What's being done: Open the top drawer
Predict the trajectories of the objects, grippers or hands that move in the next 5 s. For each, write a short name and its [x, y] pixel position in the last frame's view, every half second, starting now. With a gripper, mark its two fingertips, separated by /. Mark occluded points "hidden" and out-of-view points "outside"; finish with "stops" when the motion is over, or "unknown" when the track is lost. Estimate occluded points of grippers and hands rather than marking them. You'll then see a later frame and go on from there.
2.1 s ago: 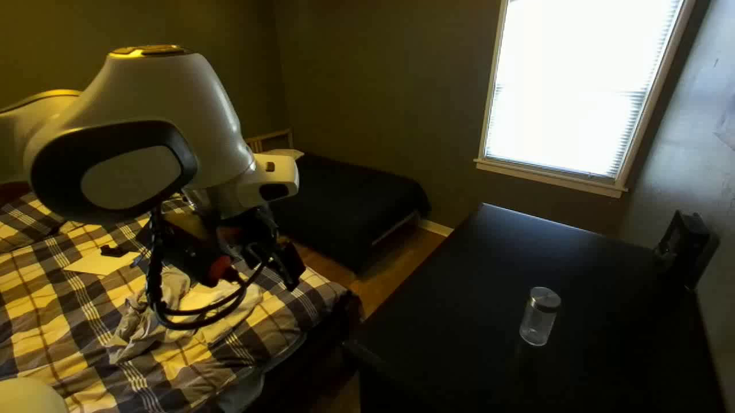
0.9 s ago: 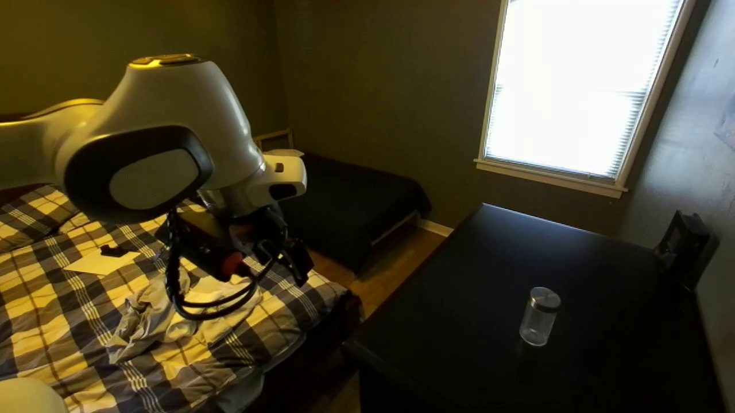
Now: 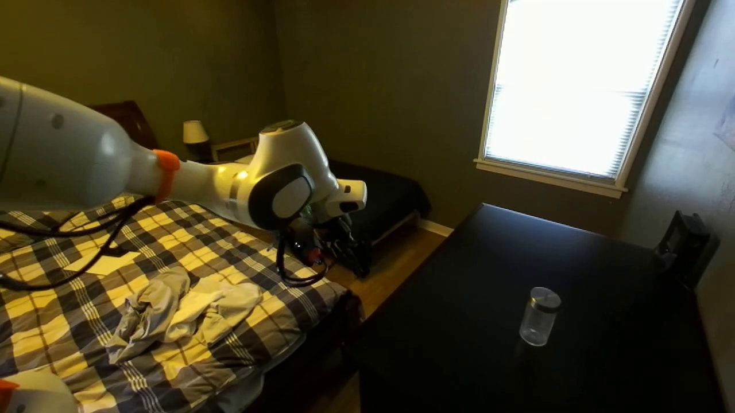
black top drawer: [443, 309] [443, 309] [443, 309] [443, 309] [443, 309] [443, 309] [443, 309] [443, 309] [443, 308] [438, 306] [423, 300]
gripper: [365, 273]/[342, 257] [387, 270]/[363, 258] [396, 271]/[372, 260] [400, 269]/[376, 258] [409, 276]/[385, 265] [415, 282]/[391, 273] [420, 286]/[397, 278] [421, 289]/[397, 281] [415, 286]/[390, 280] [410, 284]/[386, 278] [393, 276]/[369, 272]

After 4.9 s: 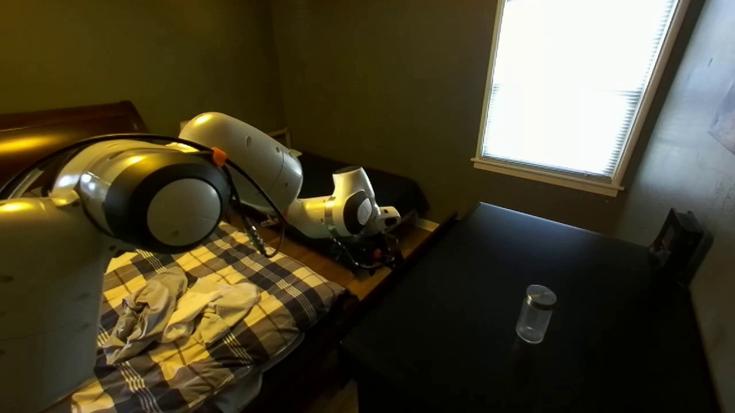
black top drawer: [425, 301] [408, 294] [392, 287] [379, 282] [379, 282] [379, 282] [377, 282] [375, 281] [373, 280] stops
gripper: [399, 279]/[374, 274] [348, 254]/[325, 252] [316, 239]/[291, 238] [338, 216]/[313, 216] [368, 206]/[343, 200] [383, 225]/[363, 208] [368, 237]/[353, 214] [357, 242]/[343, 219] [350, 242]/[335, 219] [342, 244]/[326, 222] [349, 244]/[332, 222]

